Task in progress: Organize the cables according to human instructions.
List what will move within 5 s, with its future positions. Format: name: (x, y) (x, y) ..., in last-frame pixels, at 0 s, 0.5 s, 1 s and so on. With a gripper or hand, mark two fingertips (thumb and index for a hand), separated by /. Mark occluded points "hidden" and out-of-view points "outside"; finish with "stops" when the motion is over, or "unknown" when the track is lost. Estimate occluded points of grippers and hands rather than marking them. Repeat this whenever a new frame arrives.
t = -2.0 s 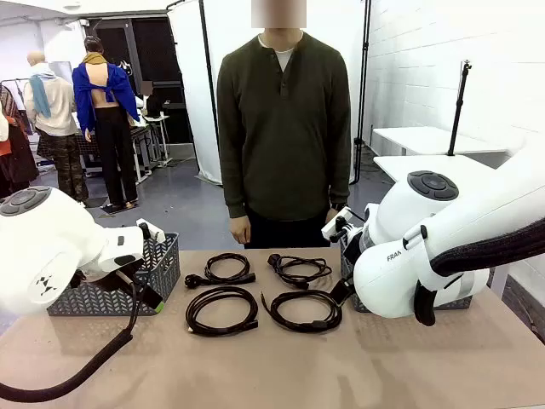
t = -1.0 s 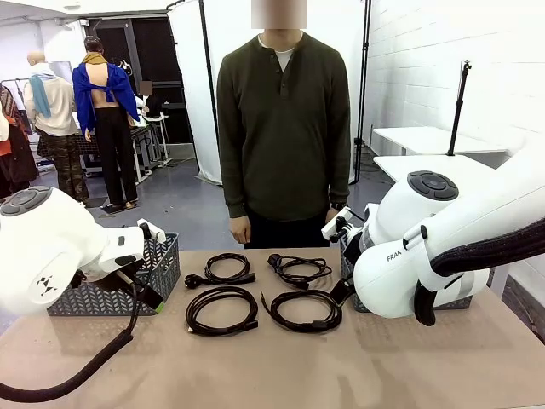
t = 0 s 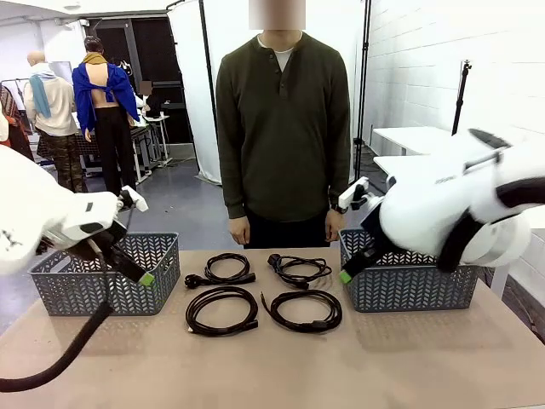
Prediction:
hand on the left: (248, 240)/(244, 244) (247, 240)/(243, 244) (249, 240)/(245, 243) (251, 239)/(246, 243) (254, 239)/(250, 243) (261, 237)/(257, 240) (267, 233)/(261, 237) (262, 234)/(257, 238) (249, 238)/(245, 241) (231, 239)/(227, 243) (238, 236)/(234, 240)
hand on the right: (327, 237)/(332, 241) (327, 237)/(332, 241) (328, 237)/(333, 241) (331, 236)/(335, 240) (355, 227)/(360, 233) (388, 217)/(396, 225) (386, 220)/(400, 227) (384, 220)/(399, 227) (381, 219)/(397, 227) stops
robot's left gripper: (150, 282)/(129, 263) (126, 266)/(116, 248) (120, 263)/(112, 247) stops
robot's right gripper: (368, 261)/(343, 278) (389, 252)/(371, 269) (392, 250)/(374, 267) (393, 250)/(376, 267) (393, 250)/(376, 266) (393, 250)/(376, 267) (393, 250)/(376, 267) (393, 250)/(376, 267) (393, 250)/(376, 267) (393, 250)/(376, 267) (377, 248)/(359, 265)

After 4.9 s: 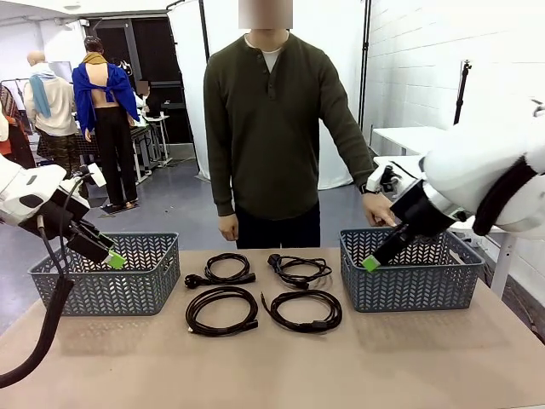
hand on the left: (237, 236)/(232, 240) (245, 238)/(241, 241) stops
robot's right gripper: (385, 249)/(367, 266) (340, 252)/(320, 270) (316, 280)/(299, 302) (317, 287)/(300, 310) (316, 285)/(300, 309) (307, 291)/(292, 314) (303, 304)/(292, 329) (301, 312)/(292, 337) (297, 315)/(289, 340) (297, 316)/(289, 340) (297, 321)/(289, 342)

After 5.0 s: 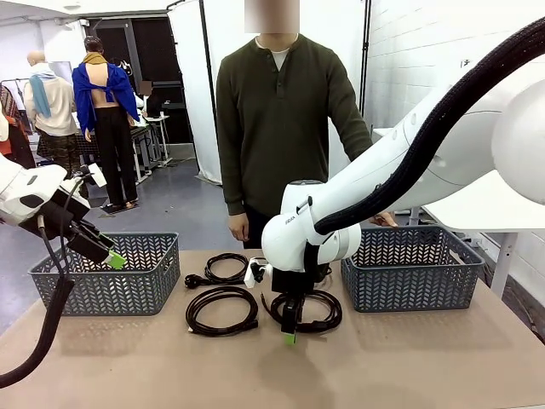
coiled black cable: (302, 311) (302, 311) (299, 309) (300, 305) (303, 269) (330, 235) (365, 219) (382, 219) (386, 223) (395, 228) (403, 232)
hand on the right: (380, 220)/(397, 226) (379, 220)/(397, 226) (379, 220)/(397, 226) (379, 220)/(397, 226) (377, 219)/(394, 226) (370, 221)/(381, 226) (344, 227)/(351, 230) (329, 231)/(334, 234) stops
robot's right gripper: (297, 321)/(289, 342) (294, 325)/(290, 335) (292, 330)/(291, 333) (292, 326)/(291, 329) (294, 294)/(294, 297) (327, 255)/(327, 258) (373, 237)/(375, 239) (389, 240)/(390, 243) (388, 241)/(390, 243) (403, 243)/(404, 245) (410, 250)/(411, 253)

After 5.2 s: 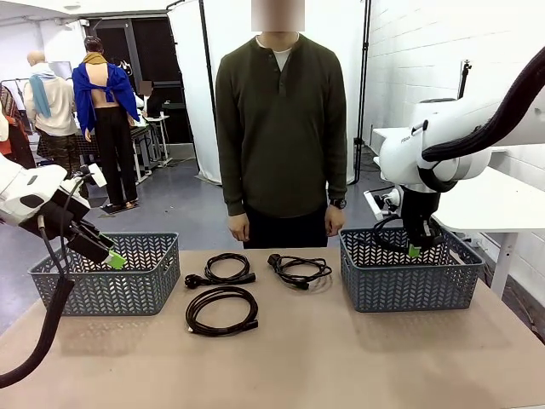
coiled black cable: (406, 234) (405, 259) (404, 279) stops
hand on the right: (327, 233)/(332, 236) (327, 233)/(332, 236) (328, 233)/(332, 236) (329, 233)/(333, 236) (328, 233)/(333, 236) (327, 233)/(332, 236) (327, 233)/(332, 236) (328, 233)/(333, 236) (335, 231)/(339, 234) (345, 227)/(350, 231) outside
robot's right gripper: (412, 253)/(413, 256) (407, 260)/(408, 263) (404, 254)/(409, 264) (401, 240)/(411, 257) (401, 238)/(411, 256) (401, 232)/(404, 248) (396, 225)/(393, 241) (379, 245)/(371, 267) (365, 263)/(357, 286) stops

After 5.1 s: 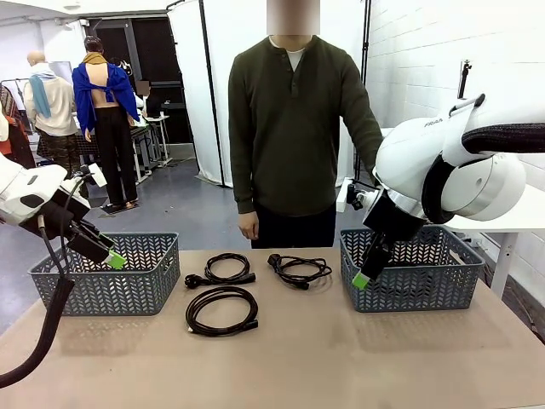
hand on the left: (257, 235)/(253, 239) (261, 231)/(257, 236) (261, 230)/(258, 234) (255, 233)/(252, 237) (247, 237)/(243, 240) stops
robot's right gripper: (366, 261)/(358, 285) (366, 261)/(358, 285) (366, 261)/(358, 285) (366, 261)/(358, 284) (352, 245)/(339, 264) (326, 240)/(308, 255) (313, 240)/(294, 254) (312, 239)/(293, 252) (312, 239)/(292, 253) (303, 248)/(282, 261) (295, 256)/(273, 268)

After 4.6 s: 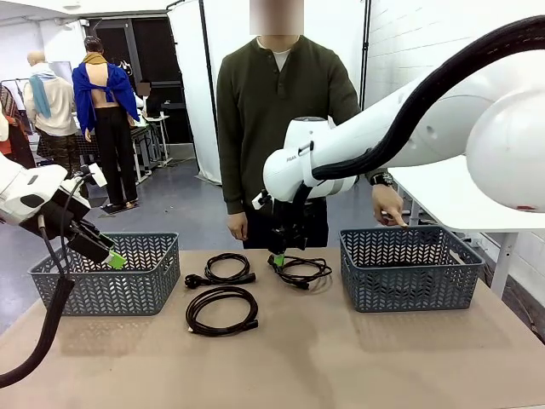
bundled black power cord: (300, 271) (300, 271) (300, 271) (300, 271) (300, 271) (300, 271) (300, 271) (301, 272) (298, 250) (283, 222) (289, 214)
hand on the right: (386, 218)/(407, 227) (386, 218)/(407, 227) (386, 218)/(407, 227) (387, 218)/(407, 227) (387, 218)/(407, 227) (387, 218)/(407, 227) (386, 218)/(407, 227) (386, 218)/(405, 227) (380, 216)/(398, 222) (328, 228)/(333, 232) (327, 230)/(332, 234)
robot's right gripper: (300, 250)/(279, 263) (295, 257)/(273, 268) (297, 265)/(274, 275) (295, 271)/(271, 280) (297, 274)/(273, 282) (296, 277)/(273, 284) (290, 280)/(278, 283) (287, 280)/(282, 282) (285, 257)/(281, 259) (274, 233)/(271, 236) (295, 215)/(295, 218)

